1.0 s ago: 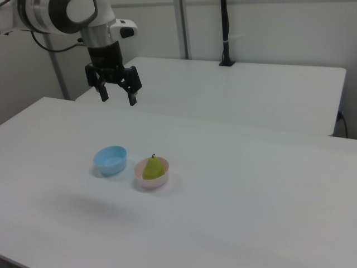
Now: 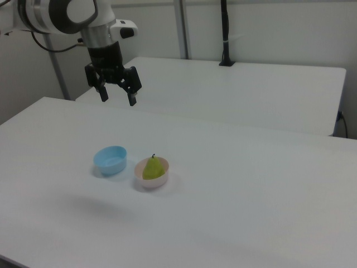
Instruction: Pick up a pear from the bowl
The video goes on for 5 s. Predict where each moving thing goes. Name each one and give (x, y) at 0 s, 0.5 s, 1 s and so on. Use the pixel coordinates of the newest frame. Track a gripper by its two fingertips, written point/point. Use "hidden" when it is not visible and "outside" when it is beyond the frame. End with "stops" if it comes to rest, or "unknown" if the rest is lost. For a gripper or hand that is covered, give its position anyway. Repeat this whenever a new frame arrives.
green pear: (153, 170) (153, 170) (153, 170) (153, 170) (153, 170) (153, 161) (150, 136) (148, 123) (170, 126) (201, 148) (226, 176)
gripper: (133, 104)/(107, 101) (140, 112)/(110, 113) (160, 147)/(134, 148) (165, 161)/(140, 161) (167, 169)/(143, 169) (162, 170)/(146, 170) (158, 138)/(142, 138) (150, 118)/(133, 117) (178, 123)/(160, 123) (220, 152)/(201, 152) (248, 183)/(230, 183)

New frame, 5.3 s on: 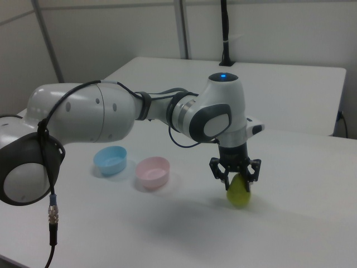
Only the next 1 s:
gripper: (249, 190)/(230, 189) (252, 168)/(223, 167) (176, 107)/(149, 104)

